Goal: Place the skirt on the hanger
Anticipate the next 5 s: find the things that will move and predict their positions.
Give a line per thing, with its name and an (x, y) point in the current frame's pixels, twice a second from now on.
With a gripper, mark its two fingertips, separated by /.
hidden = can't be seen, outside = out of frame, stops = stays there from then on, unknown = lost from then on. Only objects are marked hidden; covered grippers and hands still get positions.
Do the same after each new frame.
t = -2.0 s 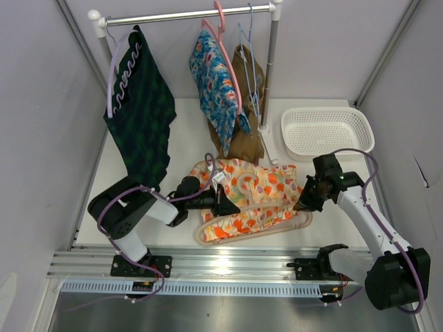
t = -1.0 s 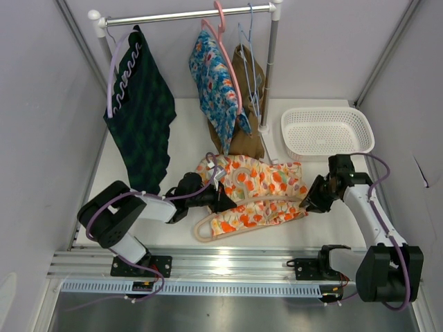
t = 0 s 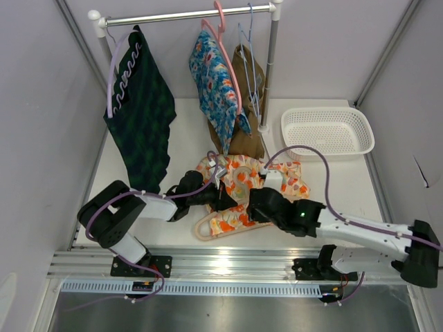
robot's right gripper: (248, 209)/(260, 208) (218, 229)/(231, 225) (210, 235)/(221, 230) (216, 231)/(216, 231) (214, 222)/(218, 221) (207, 232)/(219, 226) (213, 230)/(215, 229) (217, 225)/(218, 225) (217, 221)/(218, 220) (217, 219)/(217, 219) (222, 238)/(223, 238)

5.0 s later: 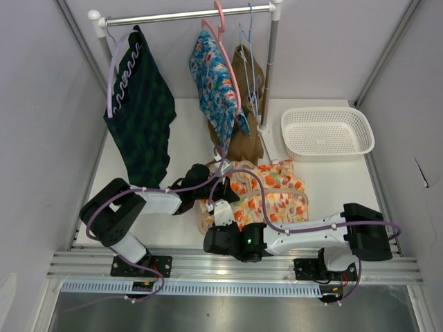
orange floral skirt: (255, 198) (254, 200) (252, 201) (252, 203) (253, 204) (252, 206) (248, 208) (245, 213) (235, 216) (212, 220) (187, 227)
beige plastic hanger: (251, 203) (249, 201) (247, 196) (245, 191) (245, 191) (245, 192) (242, 192) (239, 193) (231, 195) (209, 197) (183, 202)
robot's left gripper: (239, 198)/(239, 198) (237, 196)/(237, 196) (235, 192)/(235, 192) (232, 188)/(232, 188) (233, 189)/(233, 189) (236, 191)/(236, 191) (234, 193)/(234, 193) (231, 193)/(231, 193) (226, 195)/(226, 195) (197, 194)/(197, 194) (172, 199)/(172, 199)
robot's right gripper: (223, 239)/(224, 239) (225, 250)/(226, 250) (229, 258)/(230, 257) (226, 262)/(226, 261) (234, 263)/(235, 262) (232, 267)/(234, 265) (227, 269)/(235, 263) (234, 243)/(249, 234) (293, 189)/(307, 188) (298, 168)/(320, 166) (274, 150)/(296, 149)

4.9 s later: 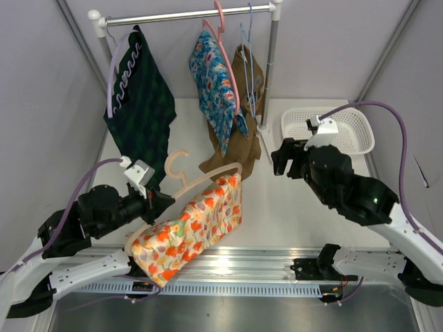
orange floral skirt: (189, 228) (170, 217) (171, 191) (172, 165) (176, 137) (178, 114) (175, 99) (173, 91) (173, 98) stops
beige plastic hanger: (185, 203) (166, 194) (165, 165) (165, 134) (166, 107) (166, 84) (164, 69) (162, 63) (165, 67) stops
robot's left gripper: (175, 198)/(175, 198) (161, 188)/(161, 188) (163, 154)/(163, 154) (161, 128)/(161, 128) (163, 99)/(163, 99) (161, 75)/(161, 75) (161, 62)/(161, 62) (159, 52)/(159, 52) (164, 60)/(164, 60) (159, 63)/(166, 63) (151, 66)/(170, 67)
robot's right gripper: (274, 152)/(297, 151) (277, 139)/(297, 140) (276, 138)/(294, 140) (273, 138)/(290, 140) (271, 136)/(288, 138) (272, 133)/(288, 135) (271, 133)/(287, 135) stops

